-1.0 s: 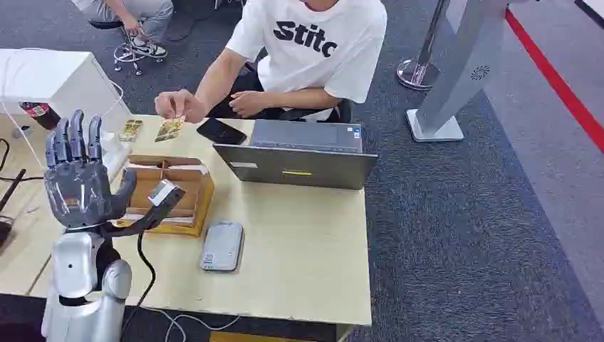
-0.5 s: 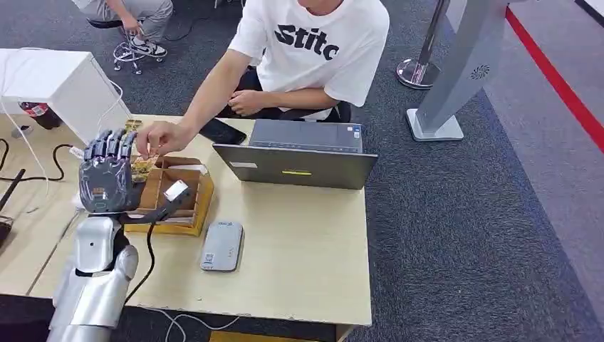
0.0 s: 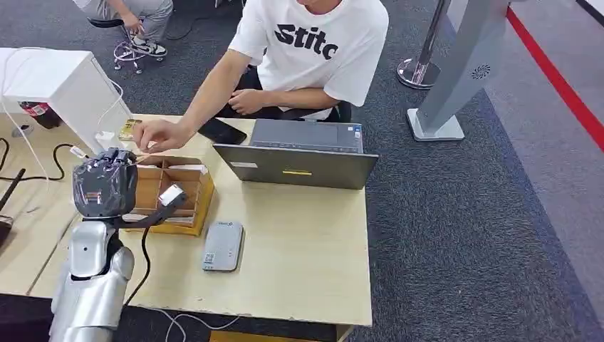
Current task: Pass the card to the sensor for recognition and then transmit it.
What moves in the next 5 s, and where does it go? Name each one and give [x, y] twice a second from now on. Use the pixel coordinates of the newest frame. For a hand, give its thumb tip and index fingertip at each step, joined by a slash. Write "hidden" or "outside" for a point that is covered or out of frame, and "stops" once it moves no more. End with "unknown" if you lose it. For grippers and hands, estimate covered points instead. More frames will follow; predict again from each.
gold printed card: [136, 162] [229, 198] [253, 229] [247, 237] [238, 239] [228, 241] [213, 242] hidden hidden hidden hidden
robot hand: [131, 170]/[130, 155] [221, 205]/[224, 193] [244, 235]/[249, 224] [241, 243]/[246, 230] [236, 245]/[240, 232] [228, 247]/[232, 232] [217, 247]/[219, 232] [218, 249]/[219, 234] [219, 252]/[220, 237] [208, 244]/[206, 218] [194, 234]/[189, 194]
human hand on the left: [150, 150]/[142, 149] [148, 138]/[135, 141] [146, 144]/[139, 147] [146, 146]/[141, 149] [146, 145]/[141, 148] [146, 144]/[141, 147] [147, 144]/[141, 147] [151, 146]/[135, 148] [156, 148]/[130, 148] [155, 146]/[133, 147] [153, 144]/[138, 146]
human hand on the right: [232, 94]/[230, 103] [233, 95]/[232, 104] [237, 99]/[238, 106] stops

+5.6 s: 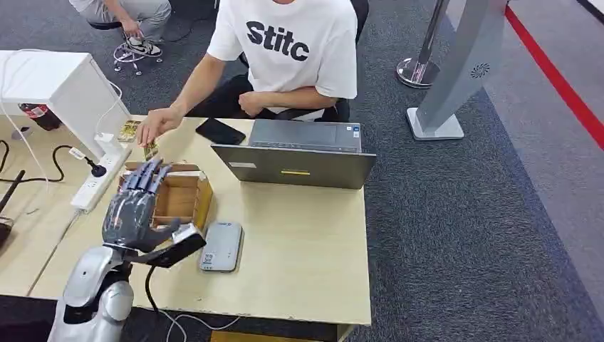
gold printed card: [150, 148] [154, 154] [158, 158] stops
gold printed card: [130, 129] [130, 129] [130, 129] [130, 129] [130, 129] [129, 142] [127, 158] [126, 161] [126, 143] [136, 137] [162, 148]
robot hand: [177, 221]/[169, 165] [164, 234]/[166, 181] [152, 244]/[161, 194] [144, 243]/[151, 193] [137, 242]/[142, 192] [131, 220]/[133, 182] [126, 194]/[126, 169] [116, 175]/[100, 156] [97, 167]/[49, 144] [85, 162]/[19, 136] outside
human hand on the left: [151, 141]/[144, 145] [158, 145]/[150, 151] [164, 149]/[155, 157] [165, 149]/[155, 157] [165, 149]/[156, 157] [162, 145]/[152, 153] [159, 141]/[147, 148] [150, 136]/[138, 142] [132, 132]/[122, 137] [131, 133]/[123, 137] [156, 141]/[151, 145]

